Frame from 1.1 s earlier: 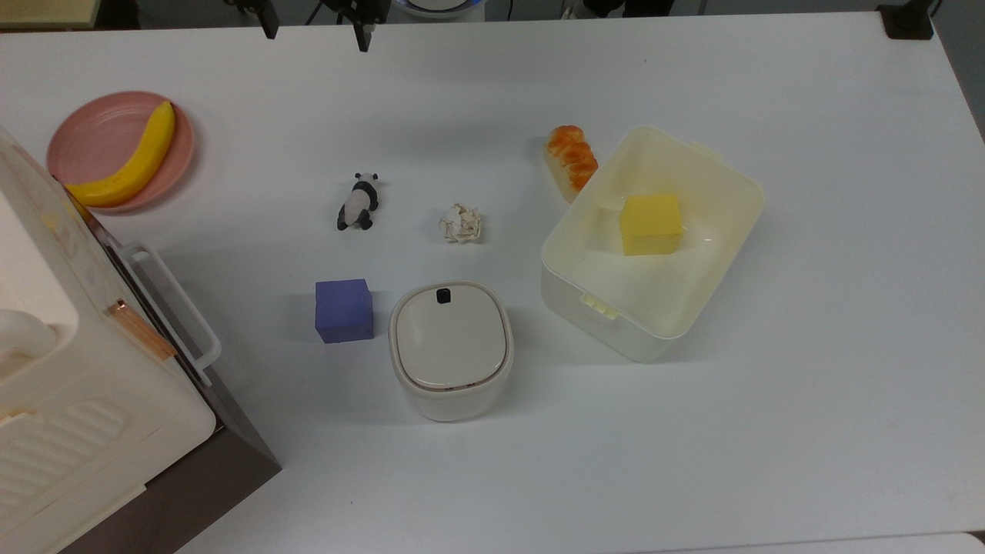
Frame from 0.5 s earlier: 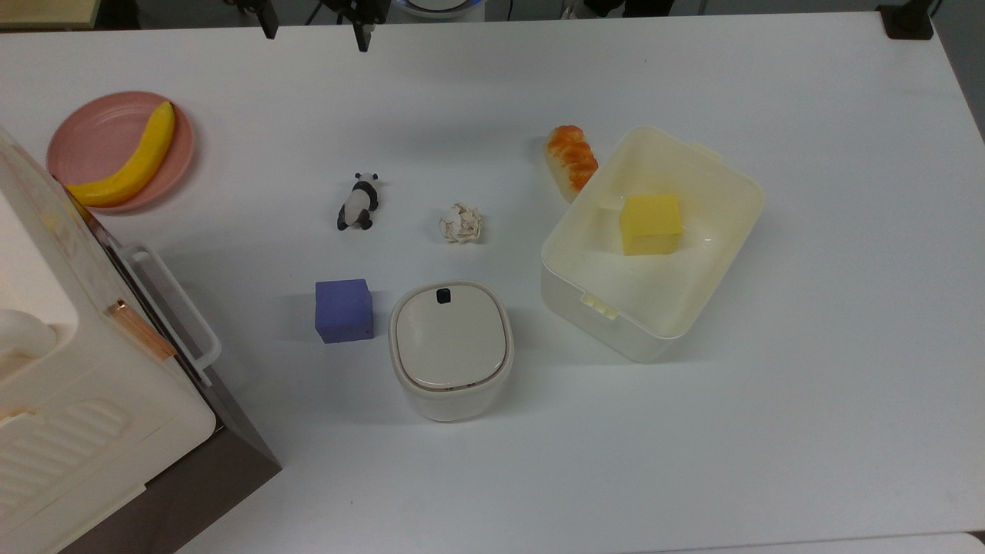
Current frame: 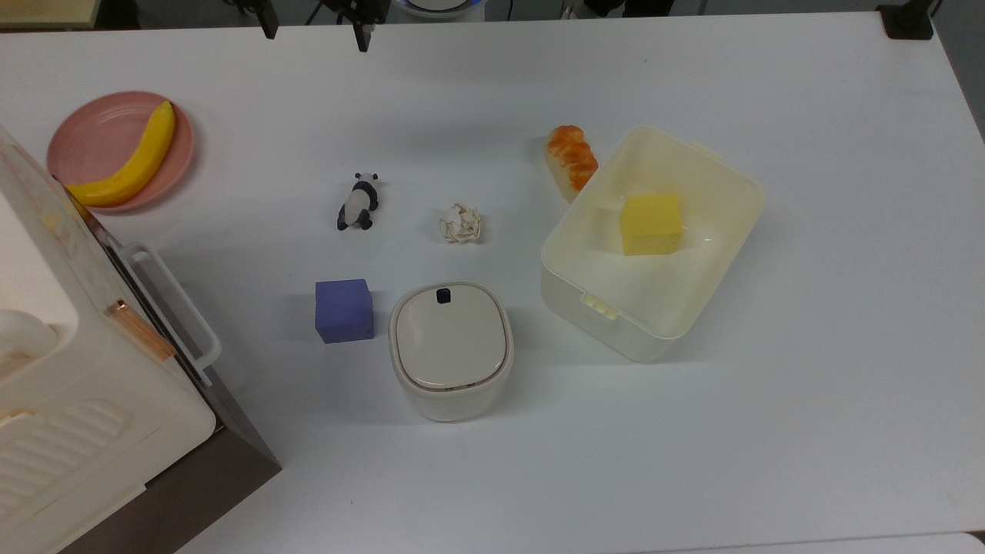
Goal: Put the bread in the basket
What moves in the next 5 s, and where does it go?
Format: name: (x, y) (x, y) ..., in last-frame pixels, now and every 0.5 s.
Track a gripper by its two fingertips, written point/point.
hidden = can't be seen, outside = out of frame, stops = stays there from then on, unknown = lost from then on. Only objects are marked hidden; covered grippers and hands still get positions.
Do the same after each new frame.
bread loaf: (573, 163) (573, 163) (573, 163) (573, 163) (573, 163) (573, 163) (573, 163) (572, 161) (566, 139) (557, 98) (584, 158)
gripper: (280, 35)/(362, 49) (279, 35)/(362, 49) (292, 40)/(374, 53) (366, 67)/(444, 66) (451, 85)/(520, 71) (512, 120)/(574, 103) (544, 143)/(601, 128) (548, 152)/(587, 142) (544, 131)/(578, 122) (513, 77)/(560, 71) (548, 122)/(626, 126)

